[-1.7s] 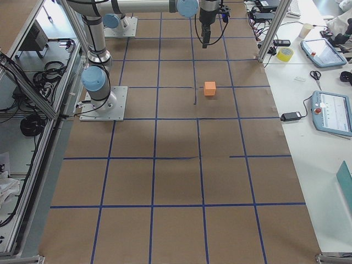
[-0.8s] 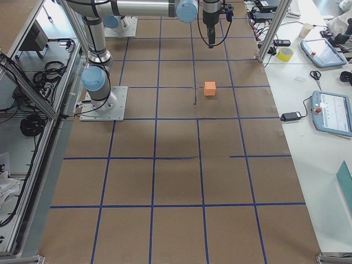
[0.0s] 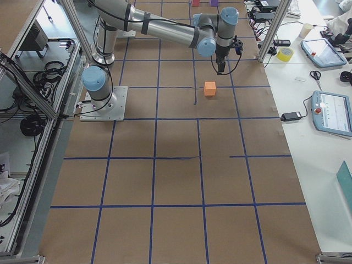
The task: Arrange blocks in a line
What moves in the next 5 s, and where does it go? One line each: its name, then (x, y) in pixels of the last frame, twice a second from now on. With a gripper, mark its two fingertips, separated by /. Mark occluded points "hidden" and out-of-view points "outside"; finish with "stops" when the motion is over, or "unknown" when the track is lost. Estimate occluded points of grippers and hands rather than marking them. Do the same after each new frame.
orange block: (210, 89) (210, 89) (210, 88) (211, 82) (207, 63) (204, 49) (203, 51) (202, 53) stops
robot's left gripper: outside outside outside outside outside outside outside outside outside/(189, 2) (197, 12)/(198, 19) (199, 32)/(200, 40)
robot's right gripper: (217, 64)/(219, 75) (212, 81)/(212, 91) (210, 85)/(210, 94) (211, 79)/(211, 86) (211, 55)/(210, 61) (204, 48)/(202, 54) (202, 51)/(201, 56) (202, 50)/(201, 56) (208, 46)/(208, 56) (211, 45)/(211, 56) (192, 34)/(192, 45)

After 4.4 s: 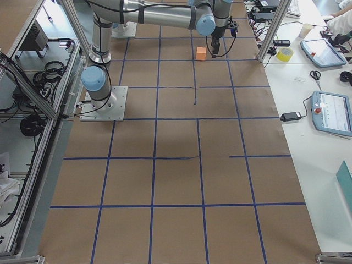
orange block: (201, 53) (201, 53) (201, 53) (201, 53) (202, 53) (204, 48) (211, 33) hidden hidden hidden hidden
robot's left gripper: (196, 10)/(196, 17) (199, 30)/(201, 38) (199, 42)/(200, 50) (199, 46)/(200, 54) (199, 48)/(199, 56) (199, 50)/(199, 54) (208, 35)/(208, 40) (210, 15)/(211, 20) (207, 1)/(207, 5) outside outside
robot's right gripper: (212, 46)/(213, 57) (192, 34)/(192, 45) (193, 34)/(193, 45) (199, 33)/(199, 44) (200, 33)/(201, 43) (200, 34)/(200, 44) (200, 34)/(201, 44) (200, 31)/(200, 42) (199, 30)/(200, 41) (199, 31)/(200, 42) (199, 33)/(200, 44)

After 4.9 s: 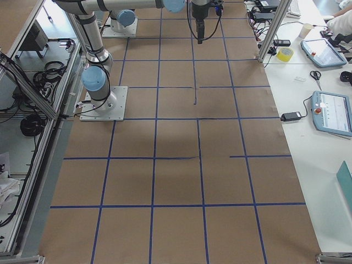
robot's left gripper: outside outside outside outside outside outside/(204, 2) (203, 1)/(203, 4) (203, 0)/(203, 3) outside/(205, 2) outside outside

